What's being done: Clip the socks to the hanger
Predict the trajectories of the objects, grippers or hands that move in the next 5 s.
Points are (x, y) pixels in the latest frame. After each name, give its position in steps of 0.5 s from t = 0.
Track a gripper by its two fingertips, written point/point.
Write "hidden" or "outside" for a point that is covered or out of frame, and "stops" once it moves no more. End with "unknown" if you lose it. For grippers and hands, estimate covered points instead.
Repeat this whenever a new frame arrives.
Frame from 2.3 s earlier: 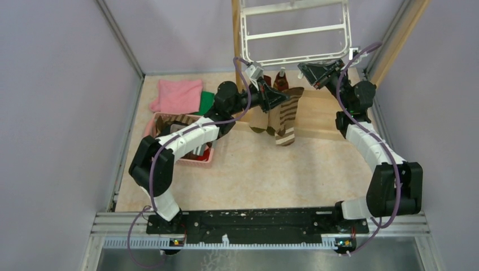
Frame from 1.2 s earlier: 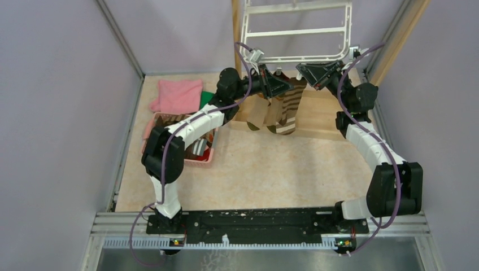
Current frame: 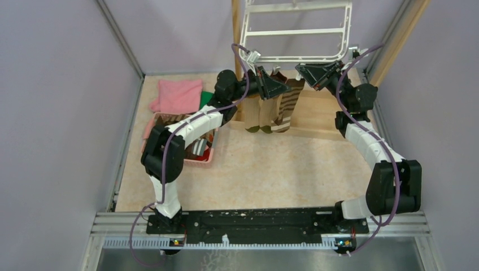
robot's left gripper: (290, 87)/(290, 87) (290, 88)/(290, 88) (290, 85)/(290, 85) (289, 83)/(289, 83) (289, 82)/(289, 82) (286, 85)/(287, 86) (270, 97)/(274, 104) (243, 120)/(253, 134) (225, 134)/(242, 140) (196, 126)/(216, 124) (188, 123)/(205, 123)
robot's right gripper: (297, 65)/(298, 64) (296, 66)/(297, 65) (296, 66)/(297, 65) (295, 66)/(296, 65) (294, 68)/(297, 64) (296, 74)/(305, 67) (299, 96)/(313, 90) (300, 122)/(317, 116) (294, 134)/(308, 131) stops

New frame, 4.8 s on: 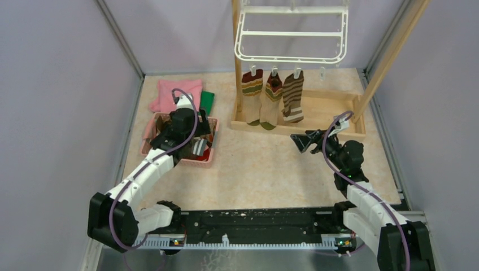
dark brown sock: (196, 139) (196, 139) (195, 140) (189, 146) (188, 148) (188, 148) (186, 149) stops
robot's left gripper: (188, 125)/(207, 123) (182, 129)/(194, 132) (176, 135)/(183, 137) (188, 139)/(188, 139) (190, 141)/(193, 142) (187, 138)/(199, 140) (197, 137)/(203, 139) (193, 136)/(198, 138) (181, 115)/(196, 116) (193, 134)/(203, 136) (189, 140)/(200, 143)

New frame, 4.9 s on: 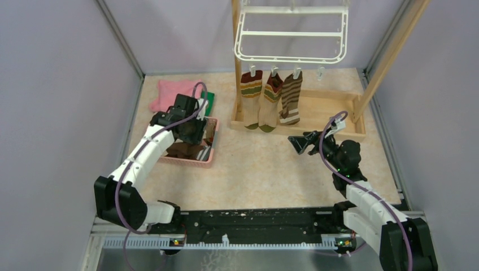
brown striped sock: hidden hidden hidden hidden (172, 121) (172, 121) (172, 121) (171, 120) (174, 117) (182, 116) (197, 122)
dark brown sock: (183, 149) (183, 149) (184, 148) (184, 147) (187, 147) (188, 141) (189, 139) (189, 139) (189, 139) (189, 140) (190, 144)
robot's left gripper: (190, 139)/(200, 142) (183, 145)/(193, 148) (185, 143)/(185, 143) (182, 121)/(182, 121) (186, 145)/(193, 147) (152, 110)/(172, 105) (154, 121)/(165, 114) (159, 119)/(159, 119) (160, 105)/(160, 105) (173, 106)/(173, 106) (190, 111)/(190, 111)

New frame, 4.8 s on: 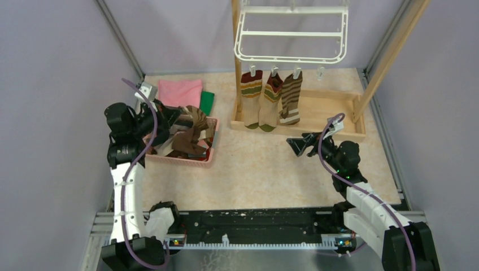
brown striped sock: (191, 120) (209, 134) (229, 138) (249, 142) (269, 147) (279, 148) (281, 148) (279, 150) stops
robot's left gripper: (182, 109)/(182, 109) (197, 107)/(197, 107) (226, 113)/(226, 113) (233, 116)/(233, 116) (223, 125)/(234, 141) (227, 147)/(233, 167) (248, 153)/(255, 177) (261, 139)/(268, 157) (260, 144)/(266, 162) (261, 147)/(265, 163) (263, 141)/(268, 152)
robot's right gripper: (287, 138)/(302, 133) (281, 144)/(292, 133) (249, 162)/(252, 142) (241, 155)/(241, 154) (268, 151)/(268, 151) (285, 143)/(285, 143) (289, 141)/(289, 141) (284, 144)/(284, 144) stops

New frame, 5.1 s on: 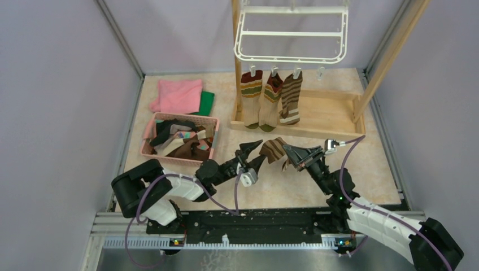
brown striped sock: (276, 151) (274, 153) (271, 155) (269, 157) (269, 159) (268, 161) (269, 166) (271, 171) stops
robot's left gripper: (264, 141)/(269, 152) (268, 151)/(268, 151) (269, 145)/(269, 145) (256, 147)/(256, 147) (260, 154)/(260, 154) (263, 152)/(264, 156) (245, 150)/(250, 176) (252, 146)/(256, 172) (257, 150)/(260, 169) (261, 151)/(261, 168) (266, 156)/(266, 165)
robot's right gripper: (284, 144)/(284, 144) (286, 143)/(286, 143) (287, 144)/(287, 146) (281, 150)/(292, 139) (269, 156)/(277, 144) (273, 149)/(273, 149) (274, 155)/(274, 155) stops

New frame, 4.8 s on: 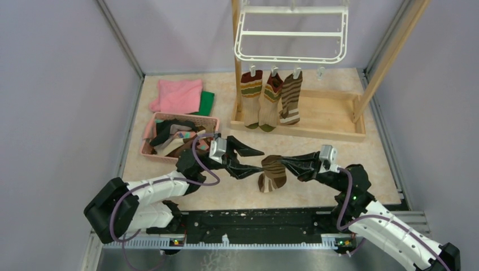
brown striped sock: (272, 173) (273, 172) (267, 165) (263, 165) (263, 169) (263, 171) stops
robot's left gripper: (264, 154)/(264, 168) (267, 159)/(267, 159) (265, 150)/(265, 150) (261, 152)/(261, 152) (263, 157)/(263, 157) (263, 159)/(263, 159) (263, 159)/(263, 159) stops
robot's right gripper: (277, 157)/(278, 157) (277, 157)/(278, 154) (290, 139)/(309, 121) (320, 85)/(333, 76) (320, 80)/(330, 69) (318, 74)/(323, 67) (319, 70)/(322, 62) (316, 69)/(318, 61) stops

